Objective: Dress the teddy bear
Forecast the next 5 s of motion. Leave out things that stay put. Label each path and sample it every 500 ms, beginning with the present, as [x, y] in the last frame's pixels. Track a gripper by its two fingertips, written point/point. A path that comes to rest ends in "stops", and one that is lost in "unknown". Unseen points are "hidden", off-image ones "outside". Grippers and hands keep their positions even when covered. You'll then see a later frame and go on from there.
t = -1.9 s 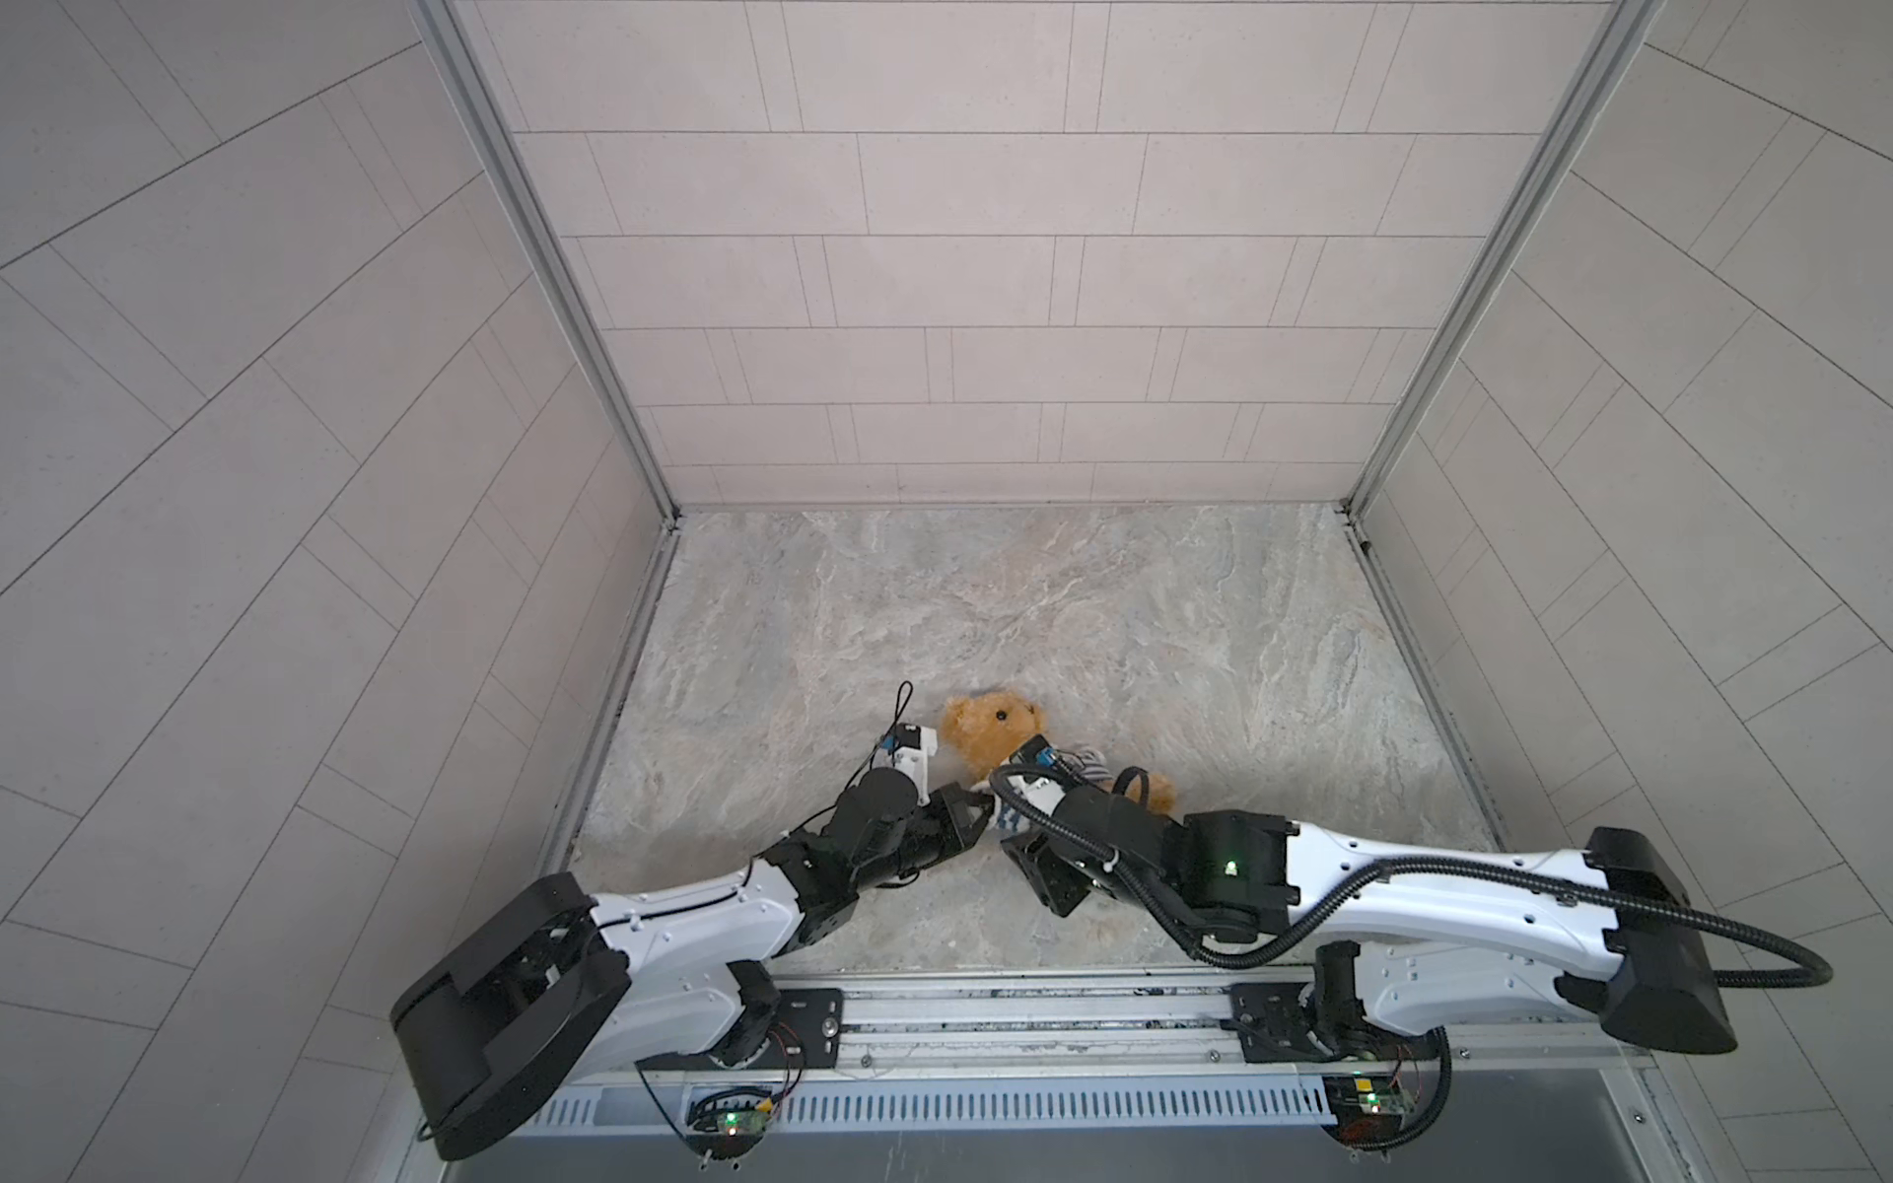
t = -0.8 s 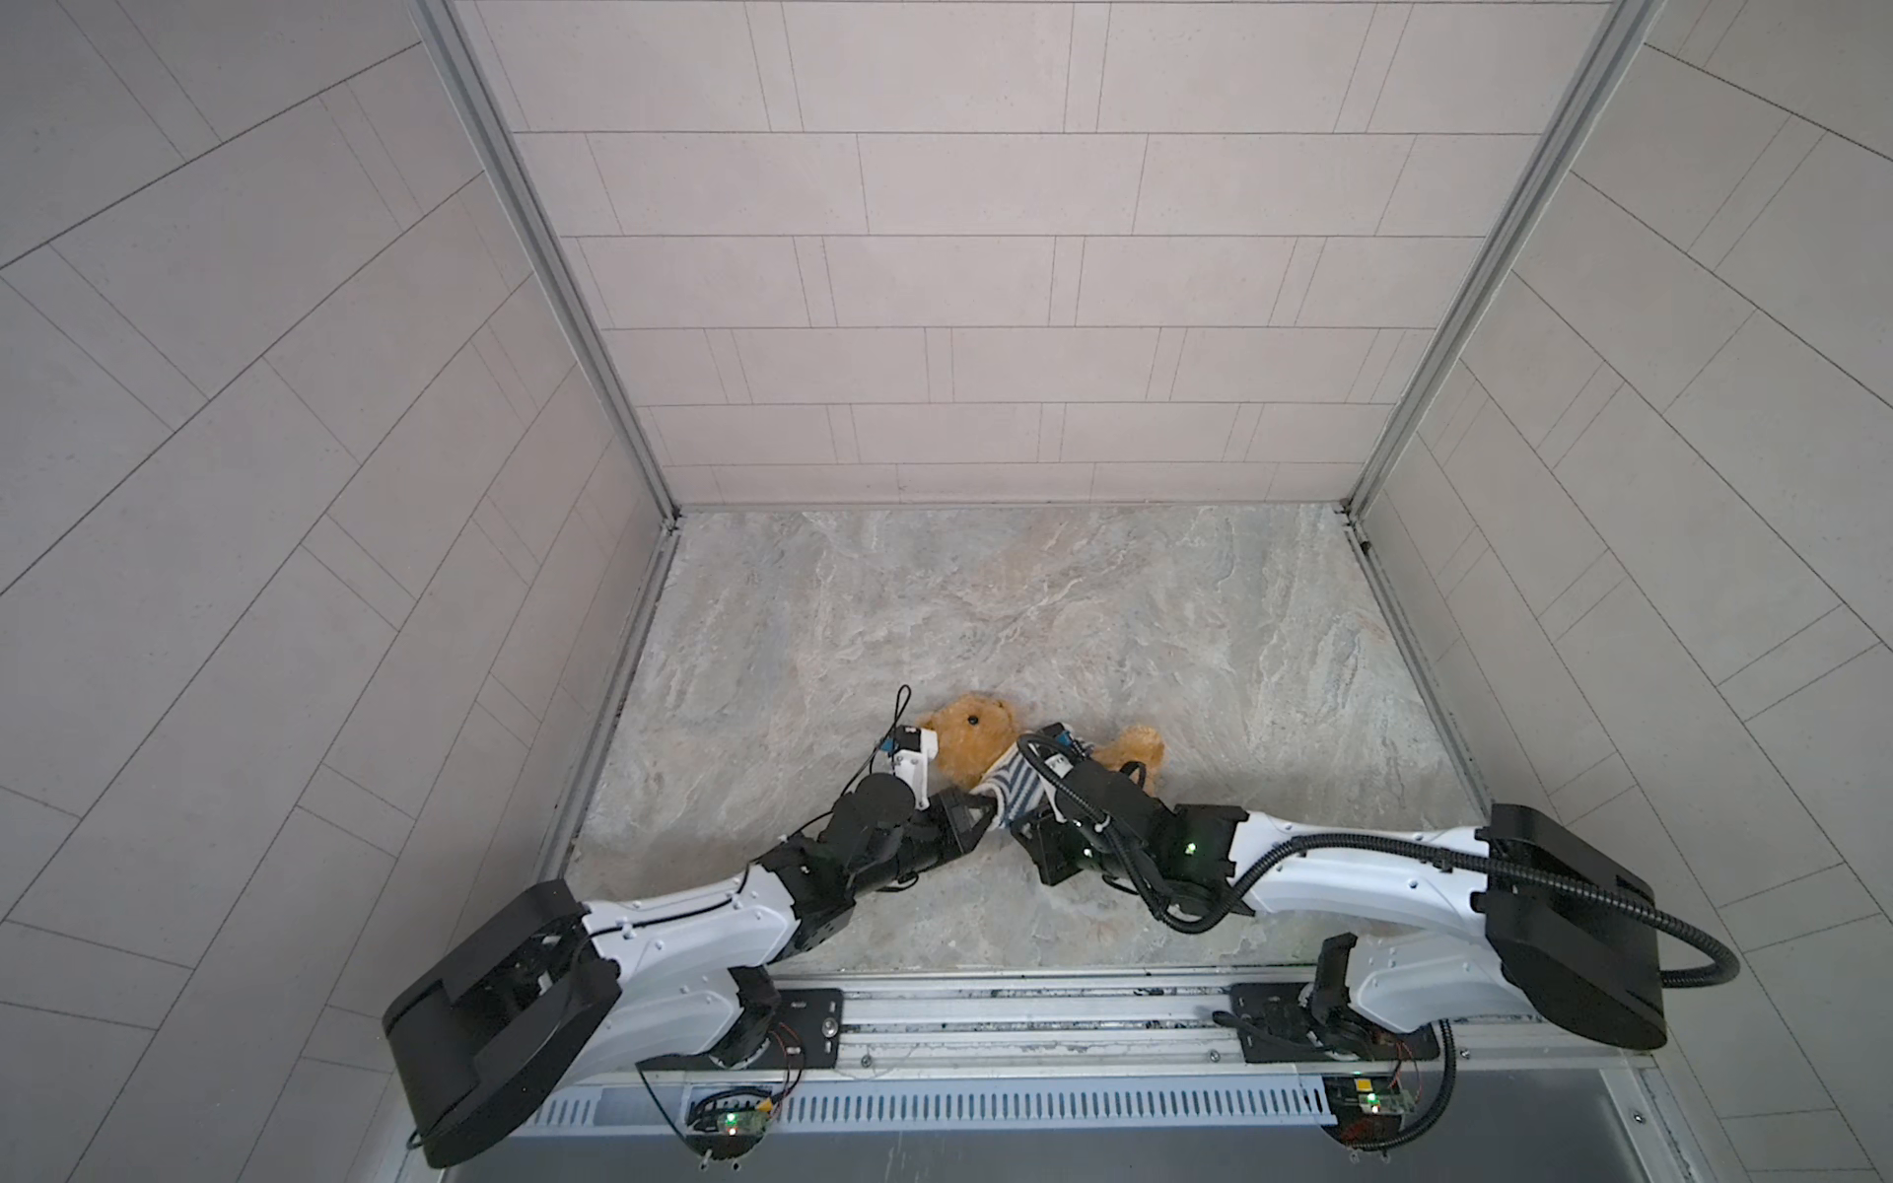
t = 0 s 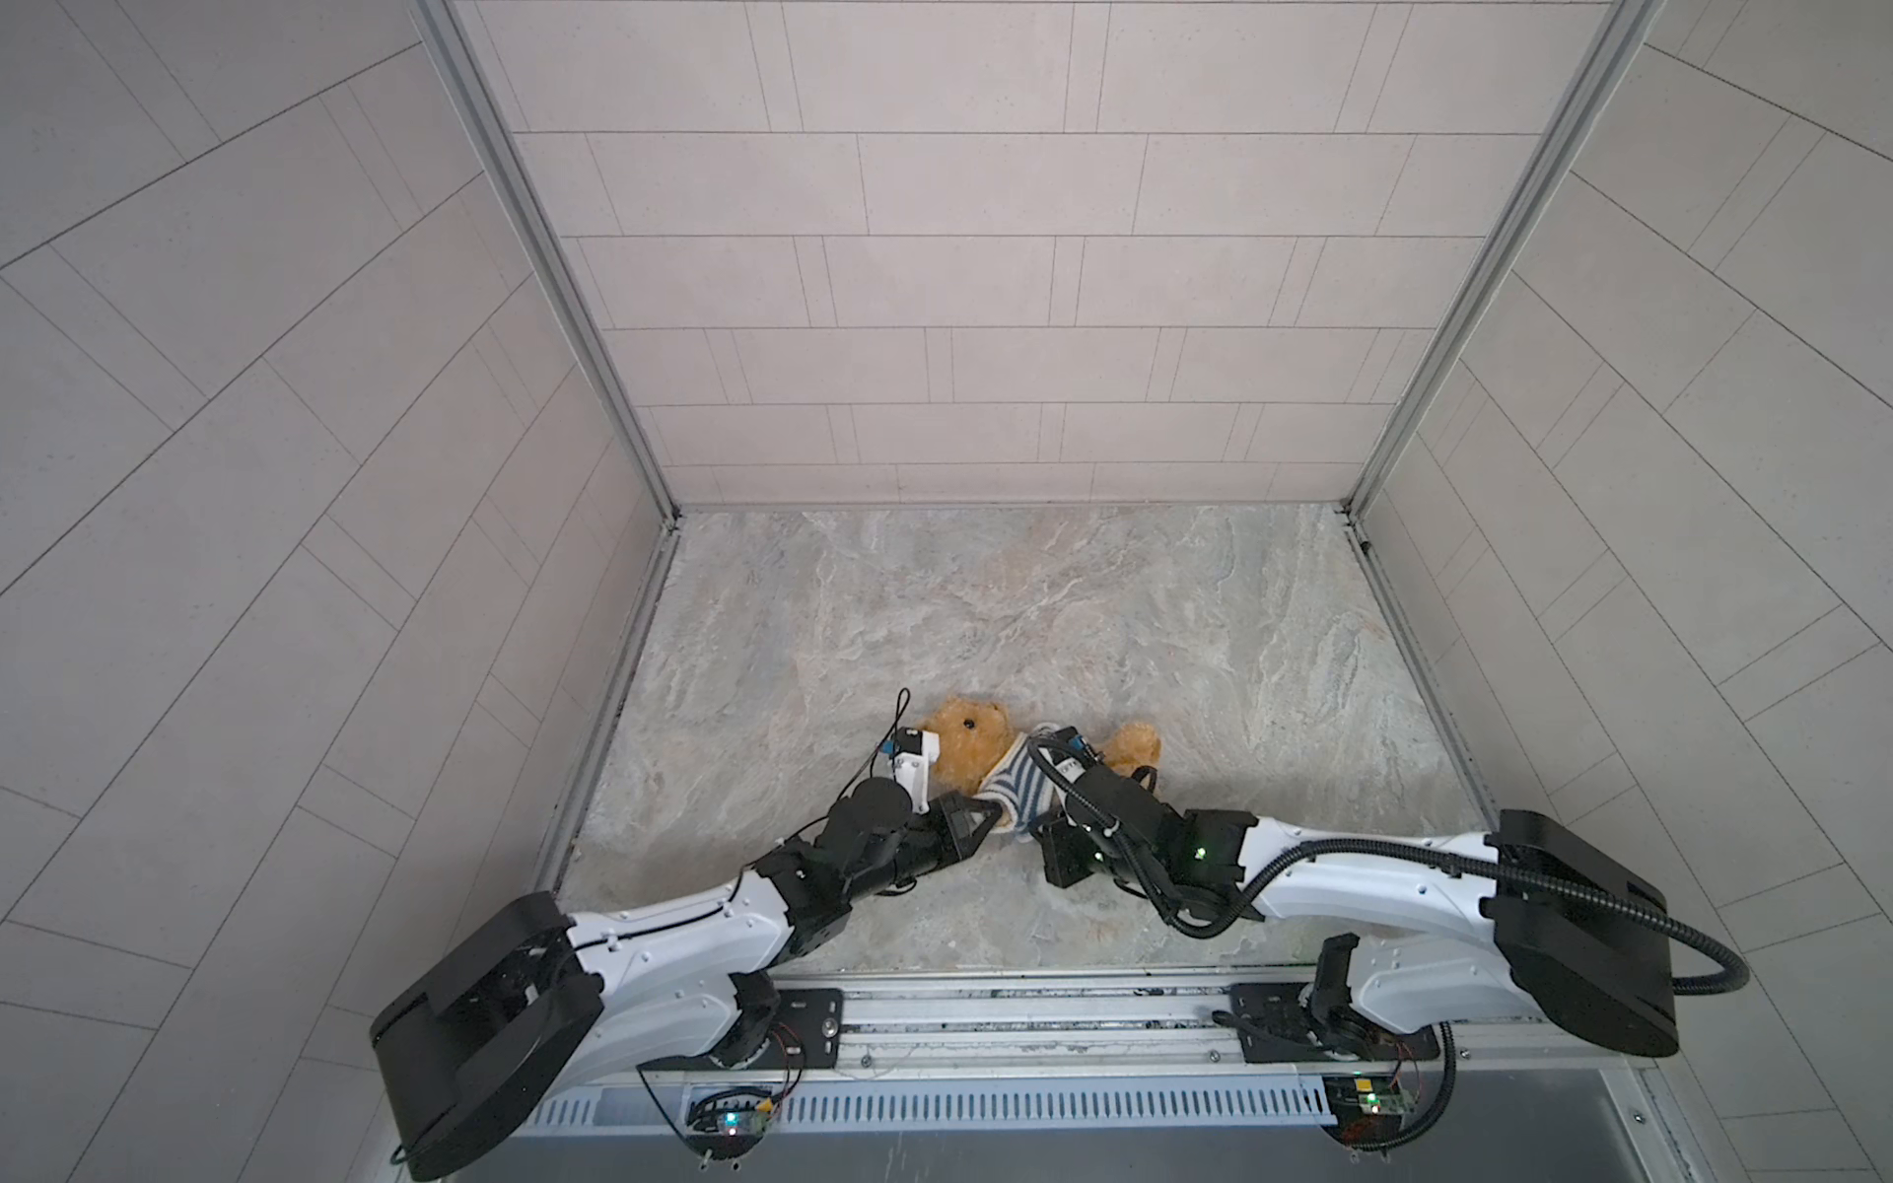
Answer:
brown teddy bear: [1032, 769] [1035, 766] [1029, 764] [1026, 765] [1018, 770] [1007, 778] stops
blue and white striped sweater: [1023, 781] [1023, 778] [1021, 776] [1021, 777] [1011, 779] [997, 784] [989, 790] stops
left gripper: [1000, 804]/[1003, 813] [1000, 810]/[1000, 819] [1002, 824]/[1000, 833] [999, 831]/[998, 842] [987, 835]/[986, 847] [973, 840]/[970, 852] [972, 846]/[969, 858] stops
right gripper: [1032, 828]/[1044, 816] [1044, 825]/[1053, 813] [1046, 823]/[1055, 811] [1049, 824]/[1058, 812] [1024, 832]/[1033, 819] [991, 845]/[1000, 830] [986, 850]/[995, 835] [983, 851]/[992, 836] [979, 849]/[988, 834] [982, 849]/[991, 834] [998, 845]/[1008, 832]

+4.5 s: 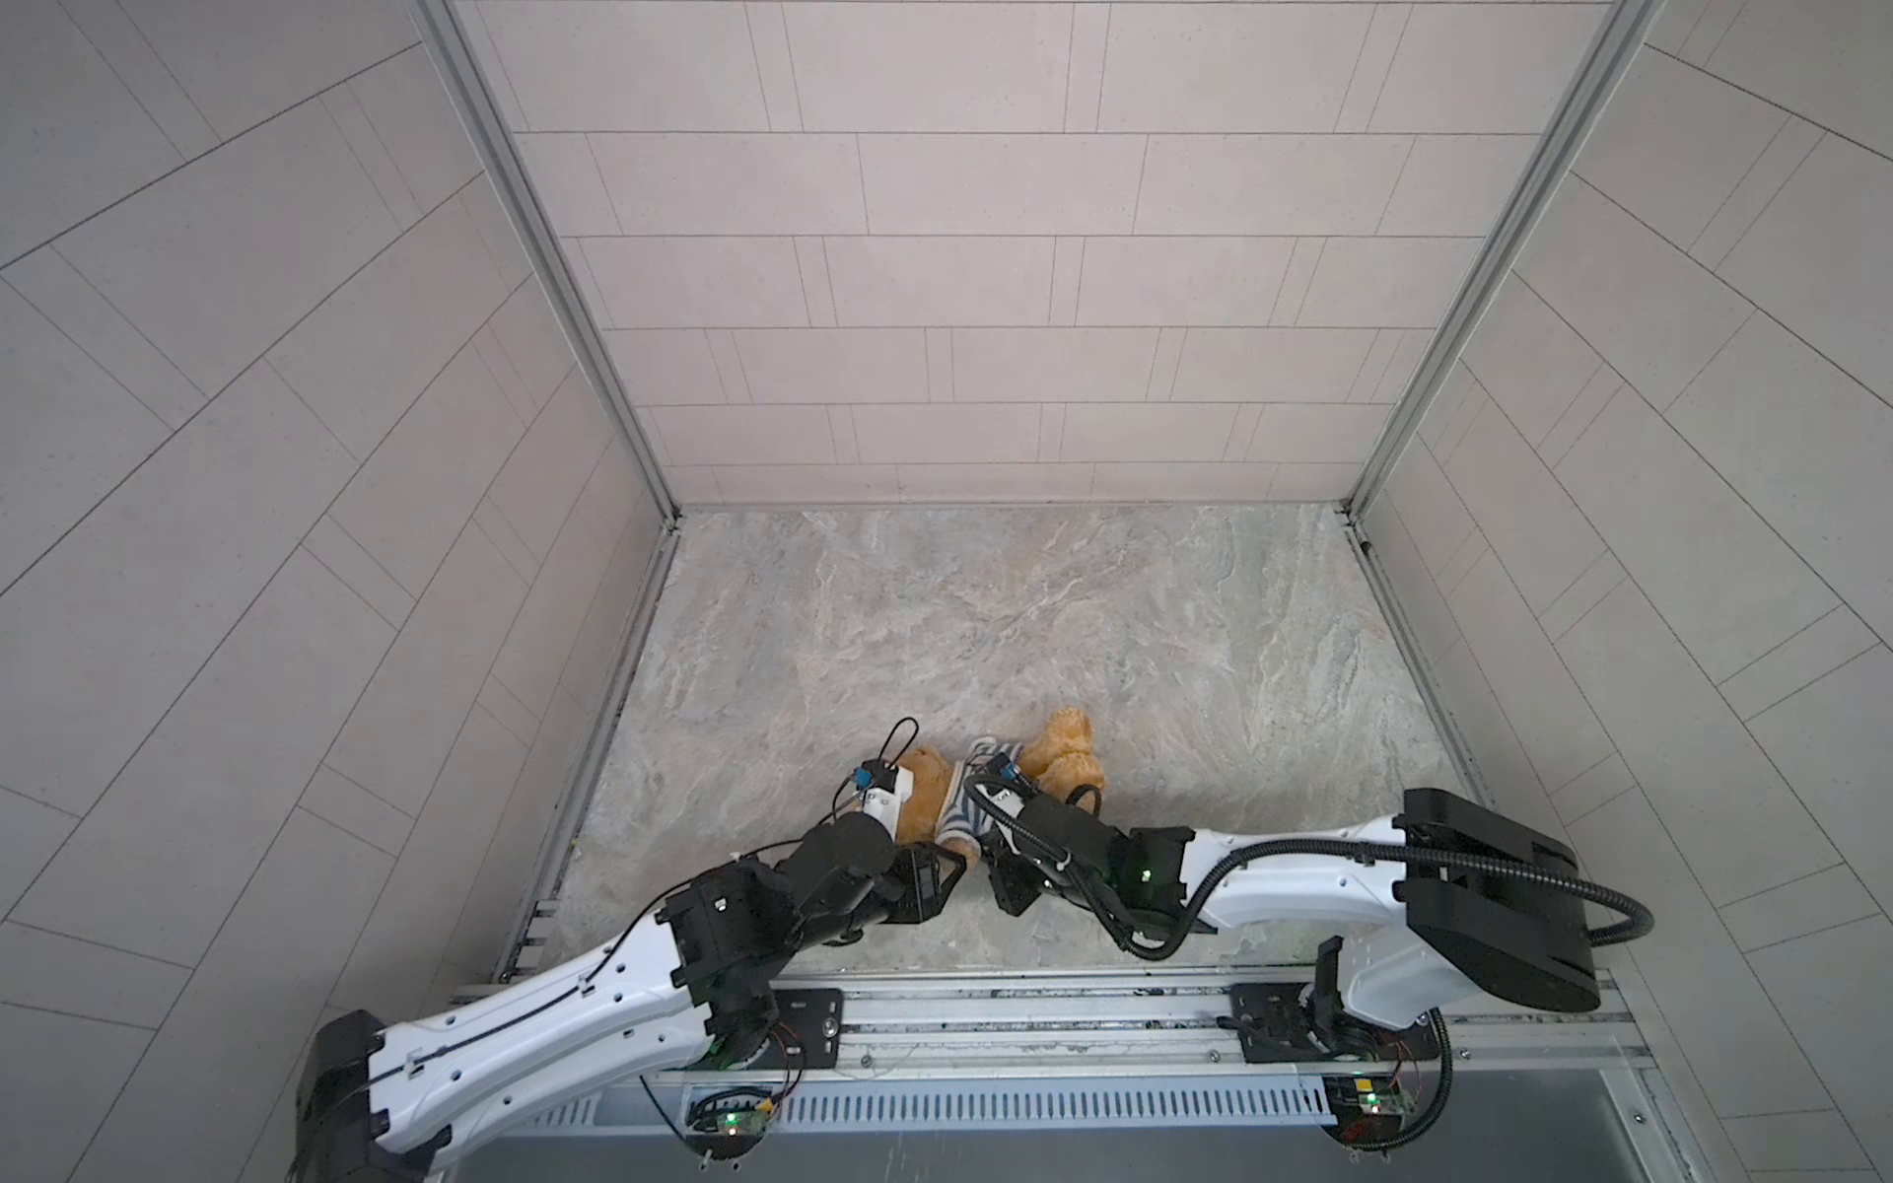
blue and white striped sweater: [979, 796] [983, 798] [986, 801] [992, 804] stops
left gripper: [964, 855]/[961, 870] [961, 851]/[958, 865] [957, 847]/[954, 860] [963, 844]/[960, 856] [974, 839]/[971, 851] [981, 832]/[978, 845] stops
right gripper: [982, 849]/[991, 834] [998, 845]/[1008, 832] [1014, 841]/[1025, 829] [1025, 838]/[1037, 827] [1020, 851]/[1038, 836] [1008, 868]/[1031, 849] [1019, 855]/[1035, 841] [1052, 842]/[1064, 833] [1059, 838]/[1071, 829] [1050, 839]/[1064, 828] [1013, 848]/[1033, 833]

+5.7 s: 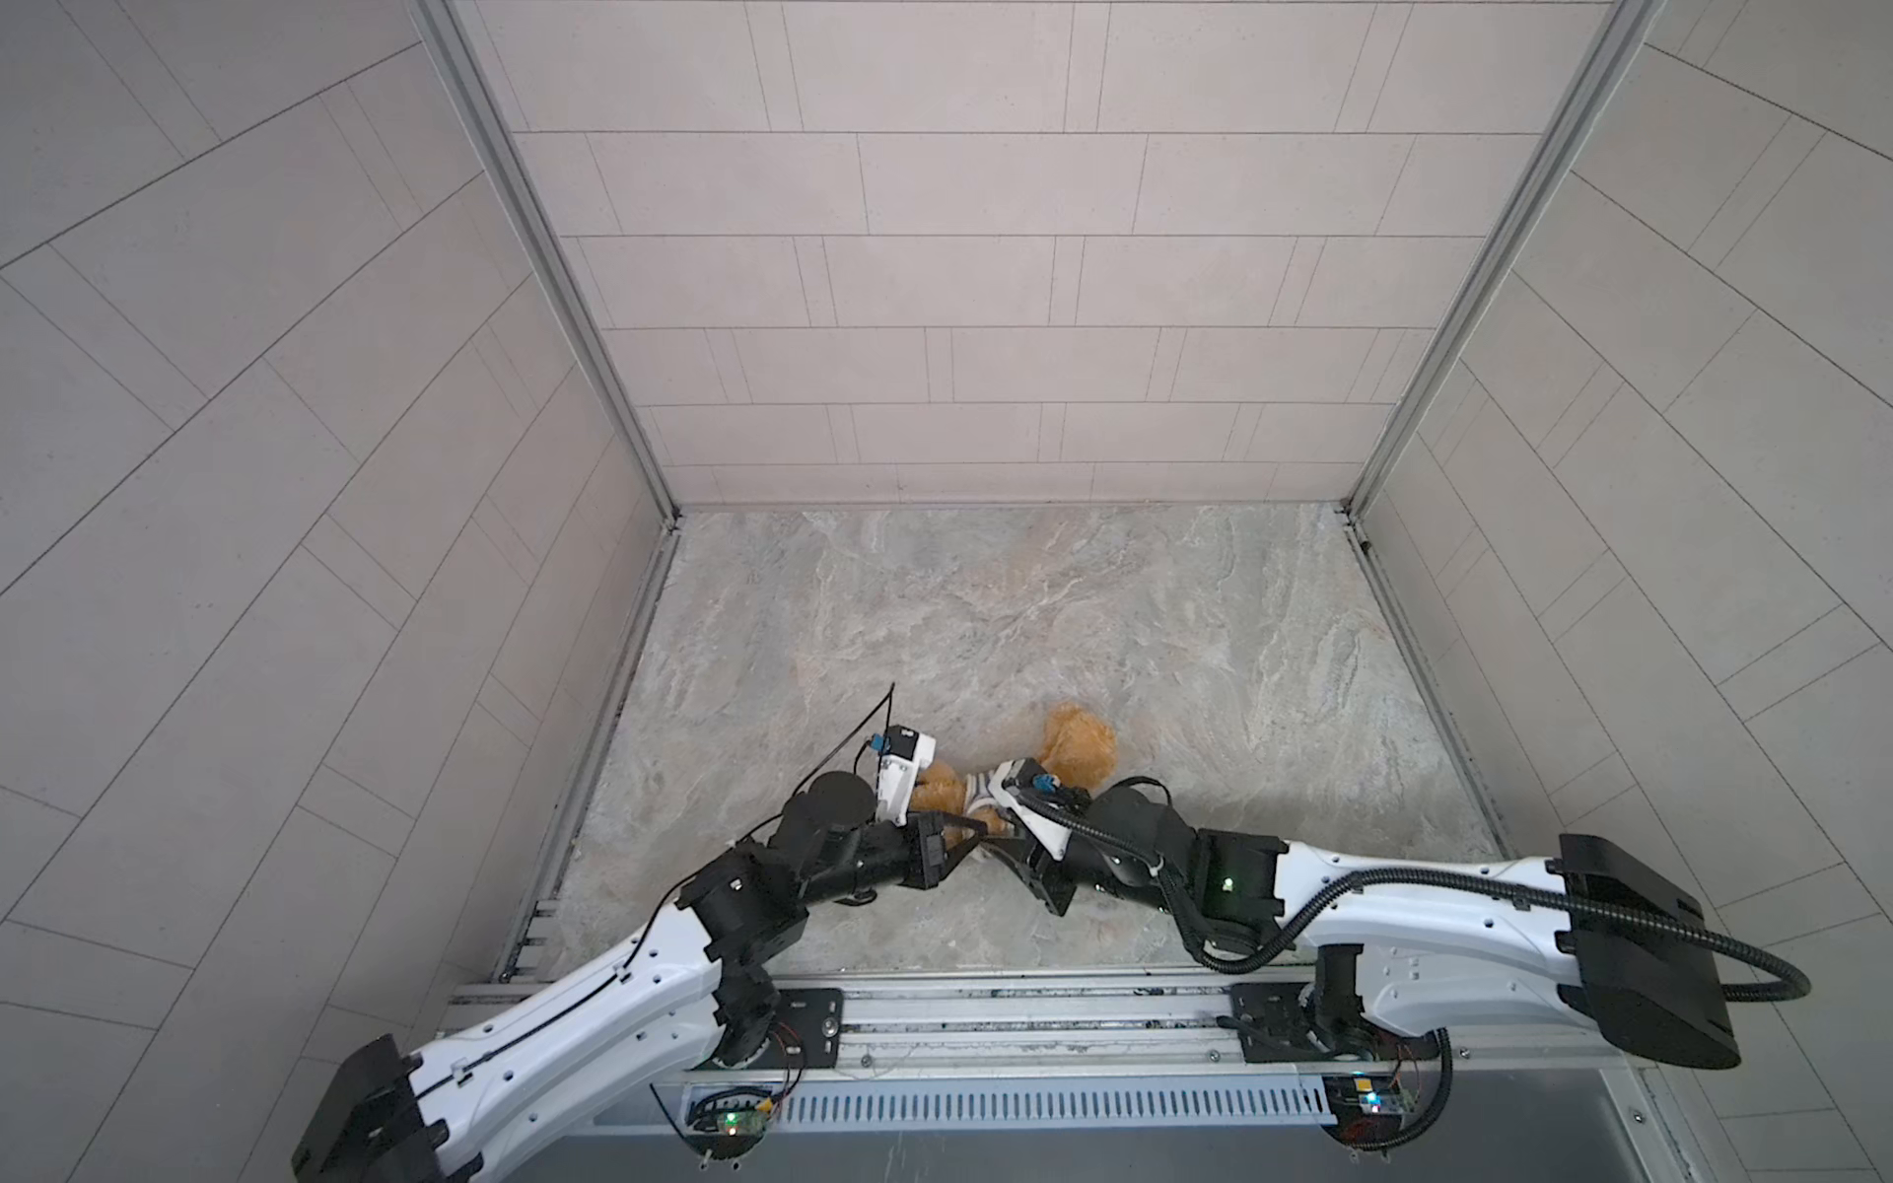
brown teddy bear: [1009, 790] [1009, 787] [1012, 787] [1012, 787] [1003, 793] [1009, 806] [1014, 819] [1019, 822] stops
left gripper: [985, 822]/[982, 834] [979, 825]/[976, 837] [985, 825]/[982, 837] [982, 825]/[979, 837] [973, 828]/[967, 843] [969, 822]/[966, 843] [964, 816]/[964, 843] [958, 813]/[960, 846] [952, 810]/[955, 849] [950, 793]/[950, 831] [976, 778]/[958, 816]
right gripper: [982, 846]/[1003, 831] [976, 846]/[1000, 831] [991, 855]/[1009, 837] [997, 843]/[1014, 831] [1009, 831]/[1023, 819] [1001, 830]/[1017, 818] [994, 828]/[1012, 816] [998, 828]/[1017, 815] [1003, 828]/[1023, 813] [1083, 781]/[1115, 766] [1068, 813]/[1092, 804]

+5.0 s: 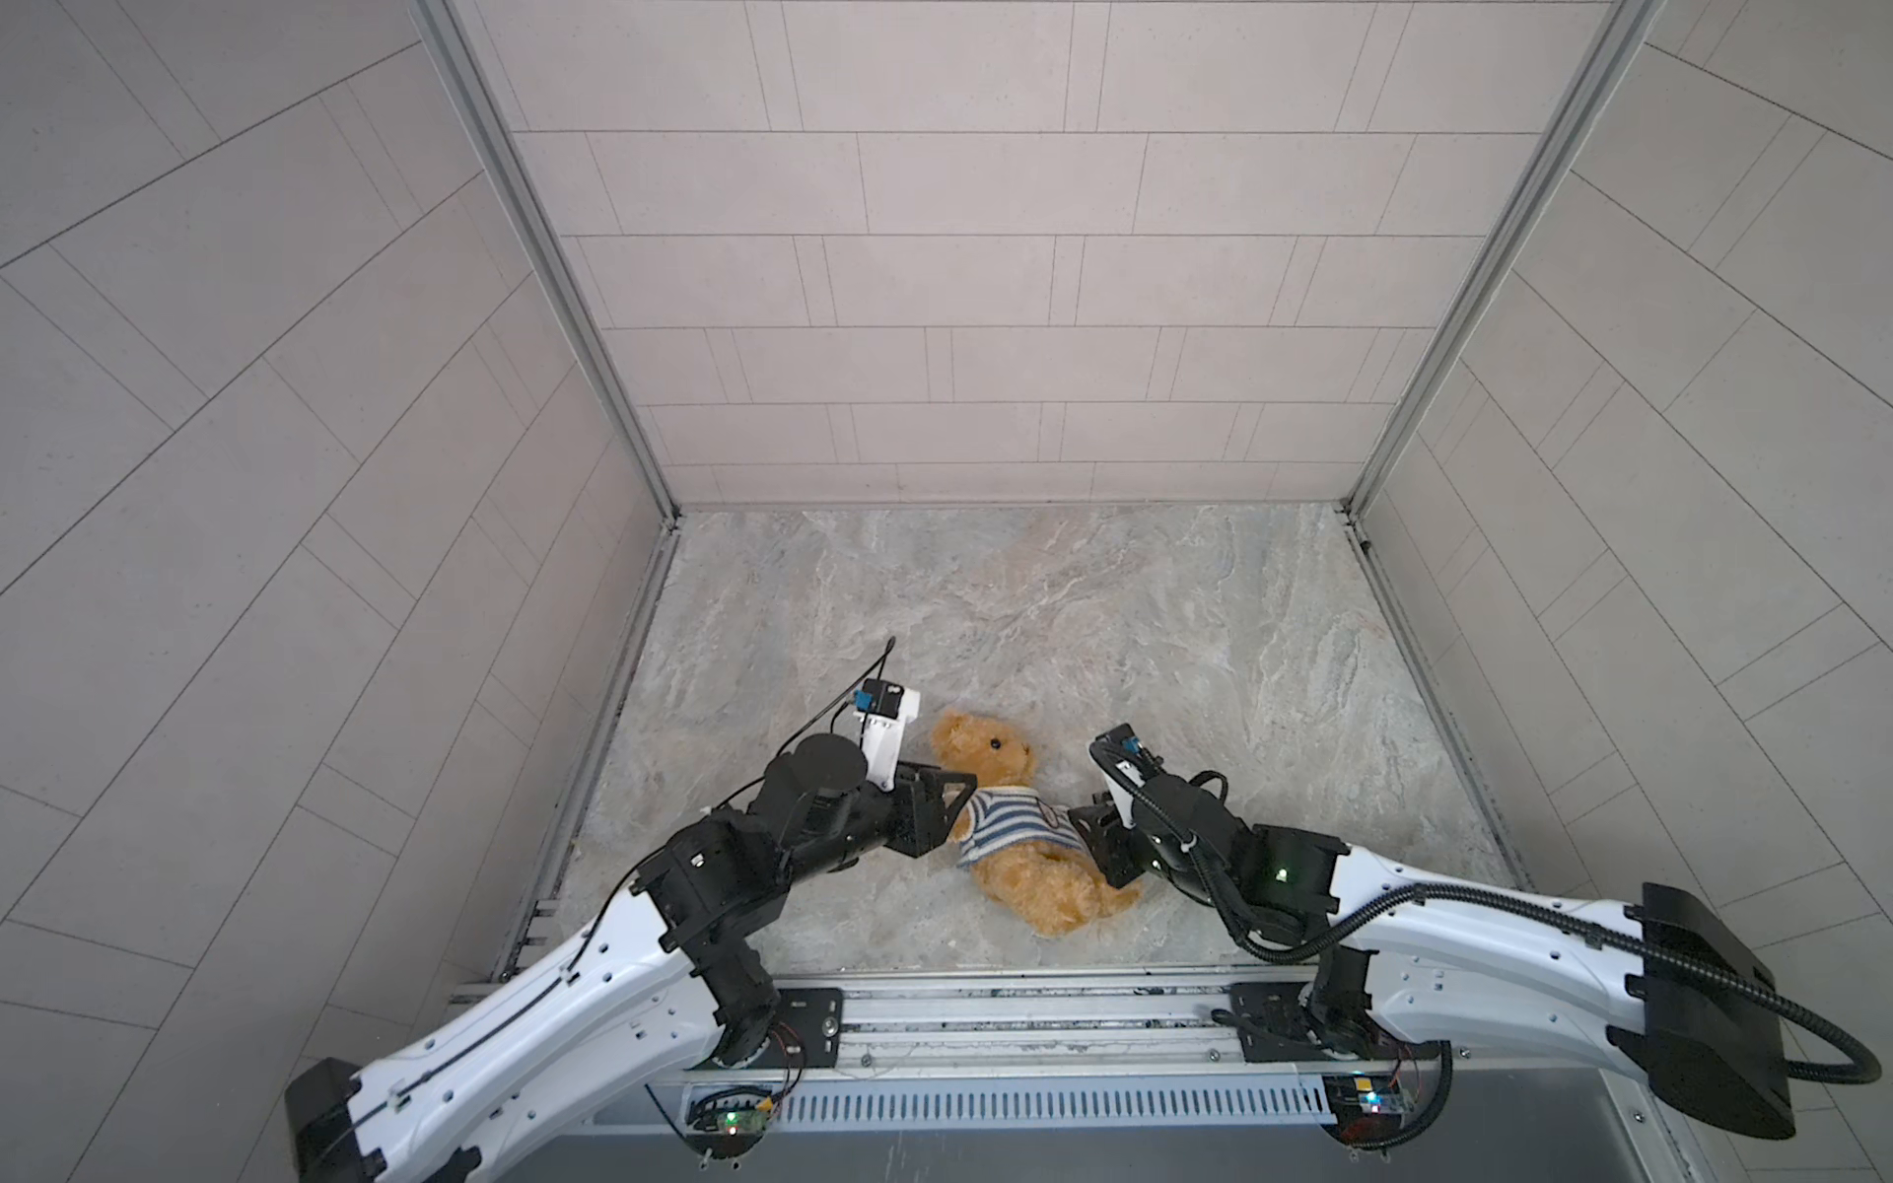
brown teddy bear: [1026, 831] [1028, 831] [1019, 821] [983, 804] [961, 805] [959, 807] stops
blue and white striped sweater: [1014, 822] [1019, 820] [1015, 811] [996, 801] [983, 807] [984, 813] [981, 816] [965, 823] stops
right gripper: [1068, 813]/[1092, 804] [1087, 801]/[1115, 788] [1095, 821]/[1122, 806] [1039, 845]/[1056, 829] [1004, 844]/[1026, 828] [1038, 826]/[1061, 813] [1025, 810]/[1046, 798] [982, 824]/[999, 812] [994, 846]/[1009, 830] [992, 856]/[1007, 839] [970, 849]/[983, 833]

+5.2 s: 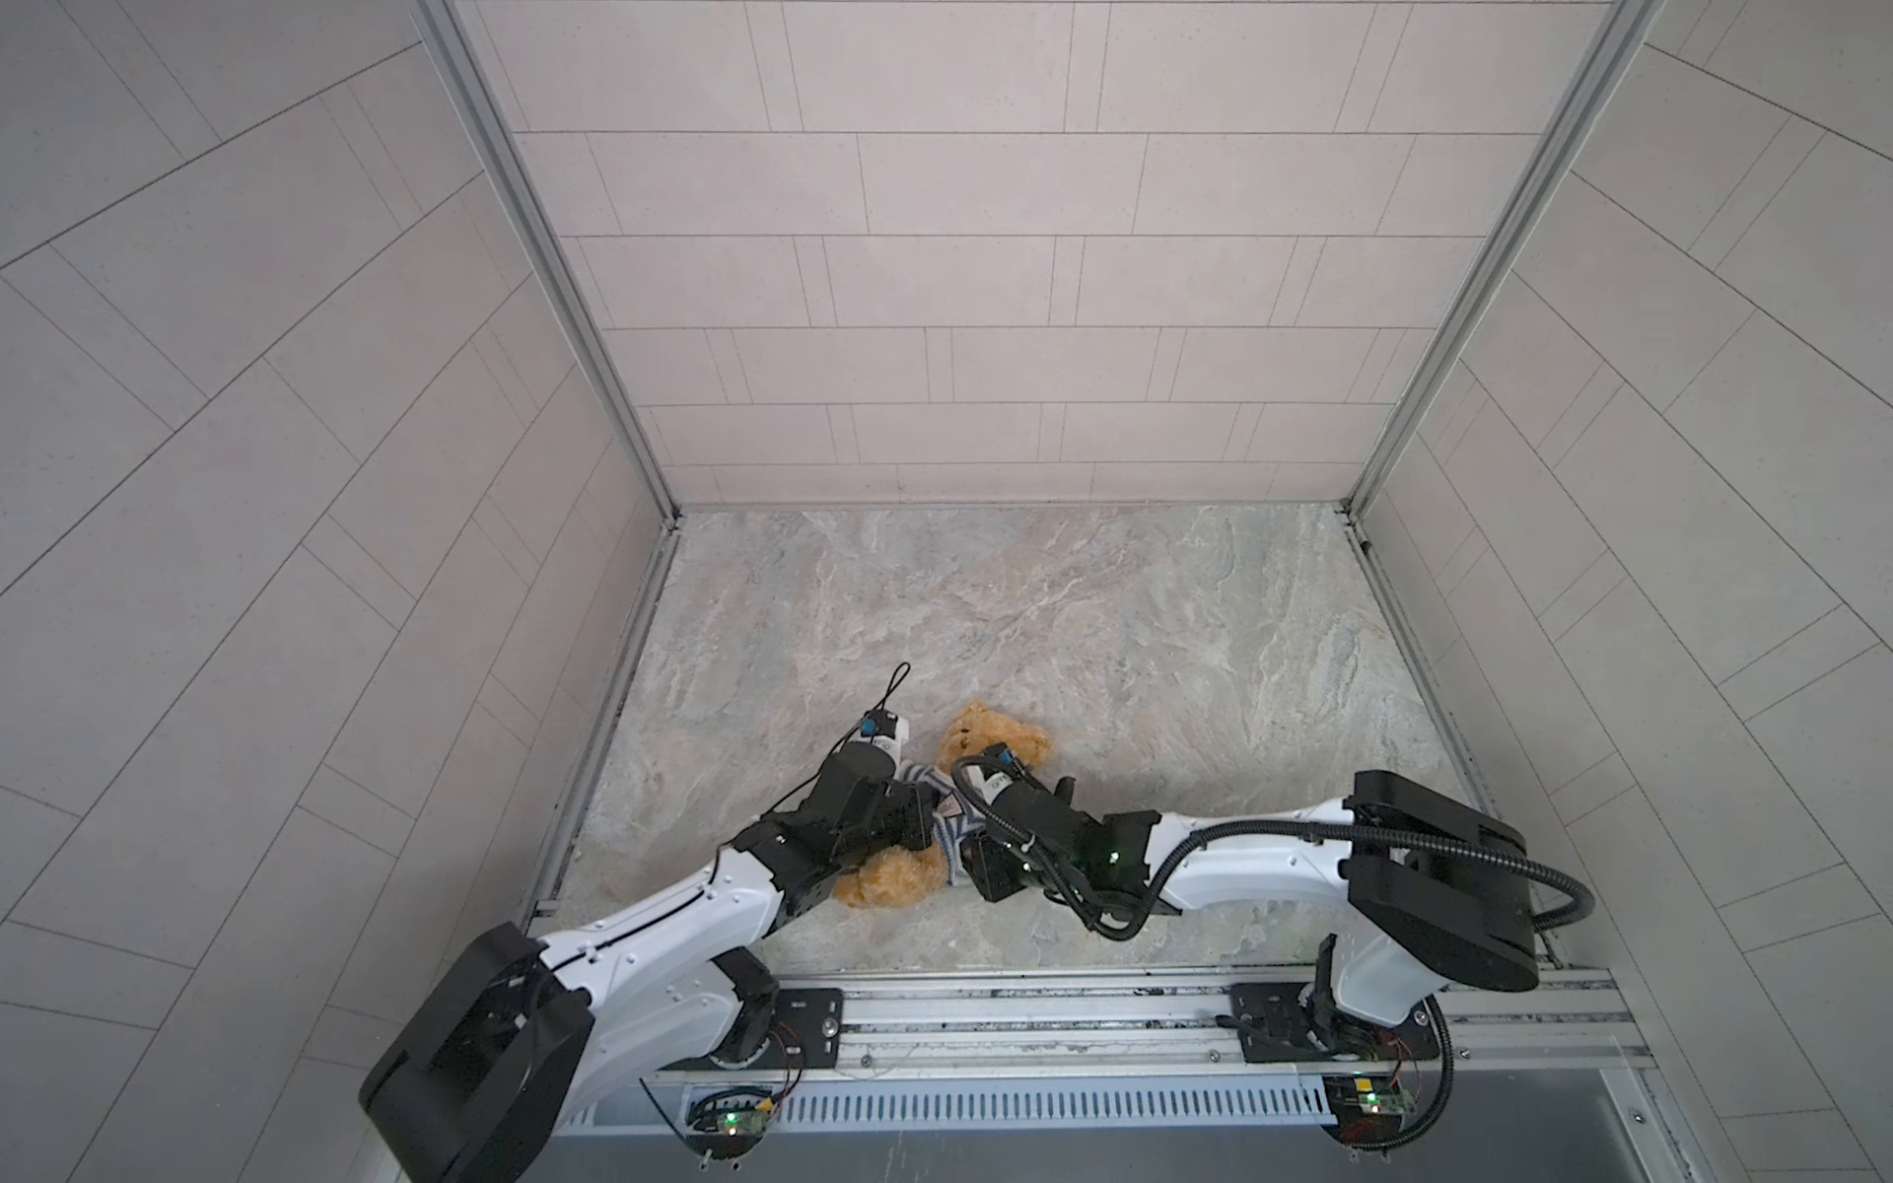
brown teddy bear: [943, 807] [943, 807] [951, 807] [973, 799] [1000, 789] [1026, 787] [1029, 788] [1040, 796] [1046, 801] [1047, 797] [1049, 781]
blue and white striped sweater: [952, 819] [952, 819] [959, 814] [979, 807] [1001, 801] [1017, 799] [1016, 801] [1021, 812] stops
left gripper: [943, 793]/[935, 819] [943, 790]/[935, 819] [946, 785]/[939, 814] [955, 766]/[946, 800] [969, 759]/[958, 794] [990, 804]/[984, 821] [995, 801]/[989, 816] [984, 801]/[980, 814] [977, 801]/[974, 813] [986, 809]/[980, 820] [1000, 822]/[994, 834]
right gripper: [961, 846]/[973, 831] [969, 846]/[978, 831] [977, 839]/[988, 826] [995, 828]/[1009, 816] [1016, 817]/[1031, 806] [1032, 810]/[1046, 801] [1030, 813]/[1045, 804] [1034, 826]/[1049, 815] [1037, 835]/[1054, 824] [1033, 830]/[1049, 818] [1032, 821]/[1047, 812]

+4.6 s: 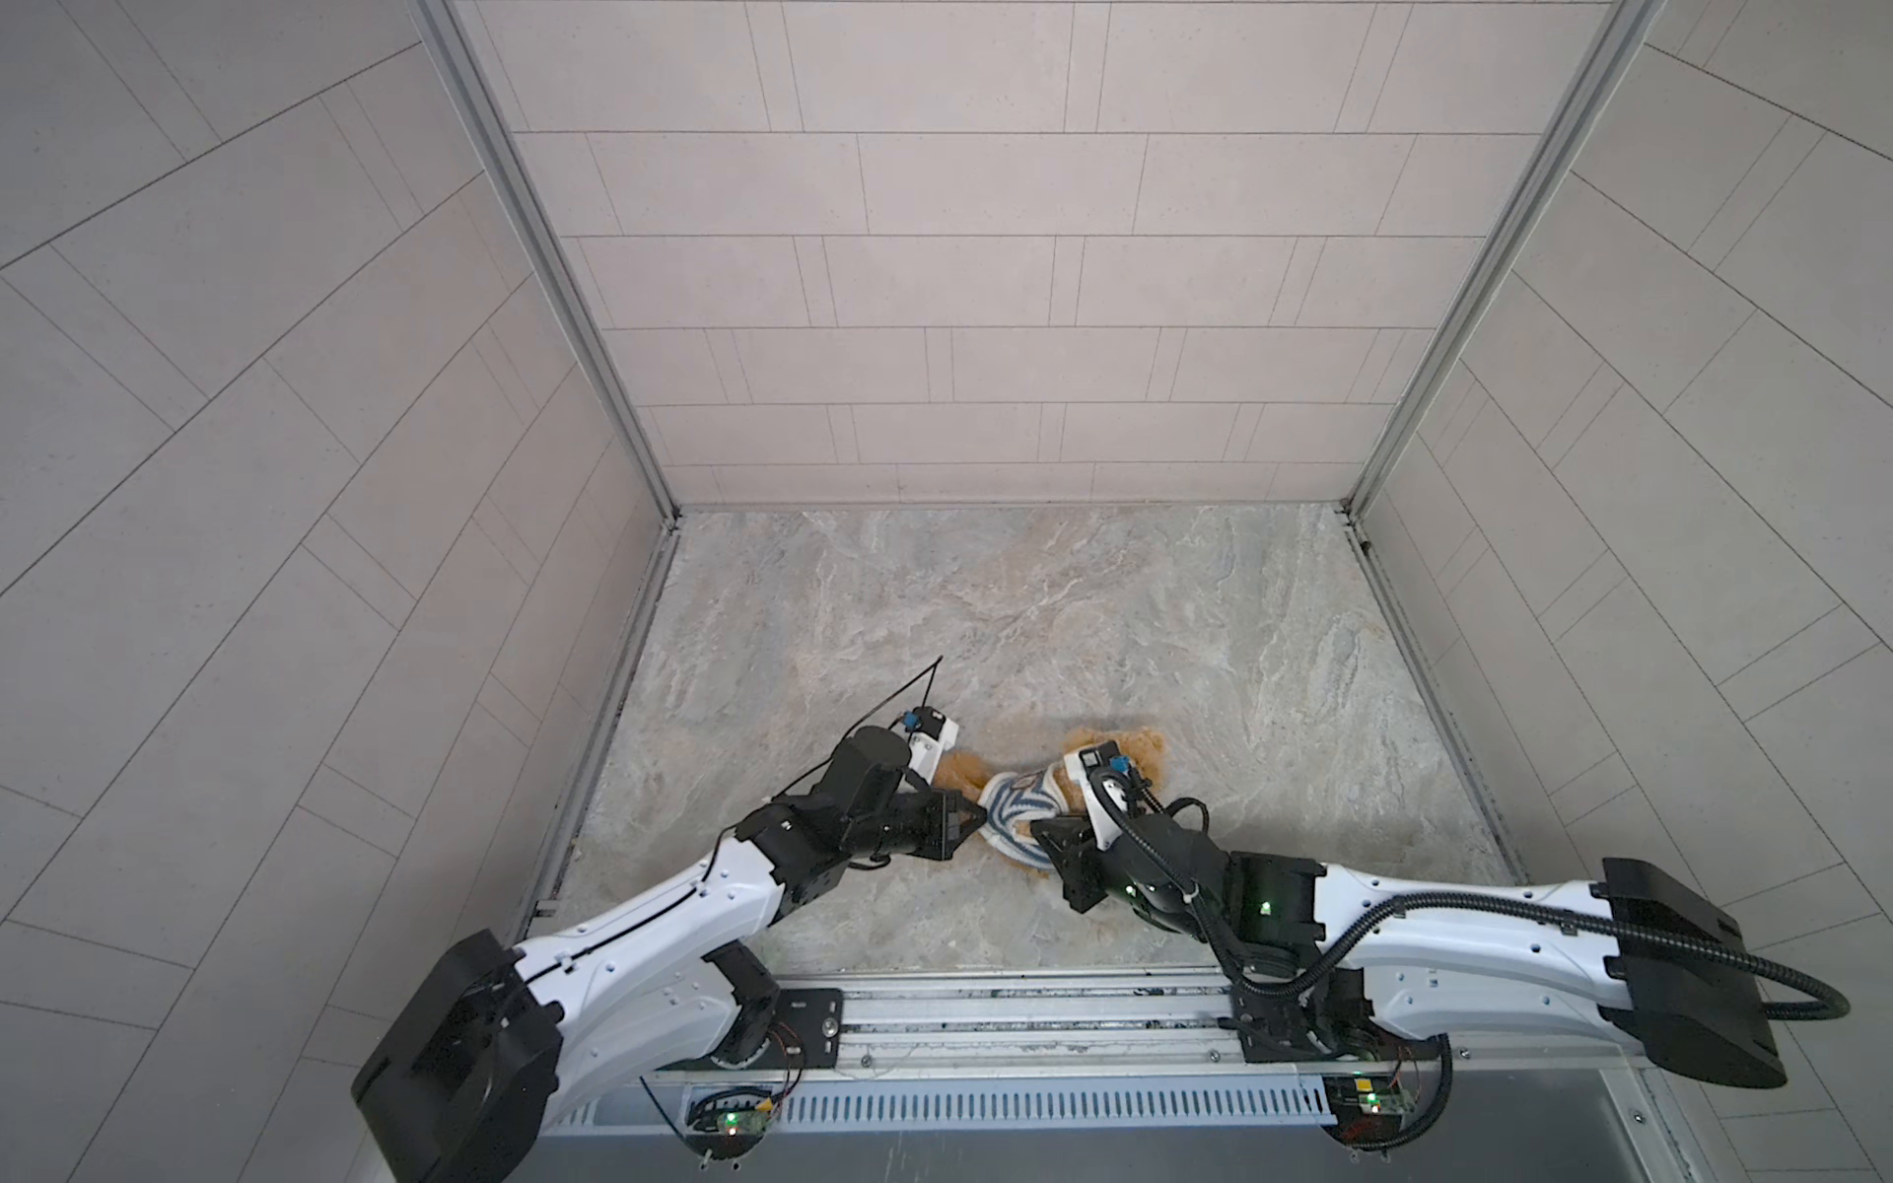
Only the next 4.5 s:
brown teddy bear: [1047, 796] [1050, 778] [1040, 776] [1044, 775] [1047, 787] [1060, 789] [1077, 788] [1087, 788] [1081, 791] [1078, 810]
blue and white striped sweater: [1023, 813] [1032, 804] [1030, 804] [1029, 804] [1026, 810] [1039, 806] [1055, 801] [1064, 799] [1063, 804] [1058, 827]
left gripper: [988, 810]/[982, 822] [1003, 825]/[997, 837] [1017, 840]/[1009, 852] [1012, 840]/[1006, 852] [988, 828]/[982, 840] [1005, 834]/[999, 846] [1022, 830]/[1016, 842] [1028, 825]/[1022, 839] [1021, 814]/[1015, 828] [1014, 804]/[1008, 816]
right gripper: [1032, 828]/[1047, 816] [1032, 819]/[1047, 810] [1032, 821]/[1047, 812] [1044, 828]/[1059, 819] [1041, 852]/[1062, 840] [1041, 858]/[1066, 844] [1052, 857]/[1073, 842] [1062, 856]/[1080, 840] [1079, 859]/[1095, 840] [1104, 825]/[1121, 813]

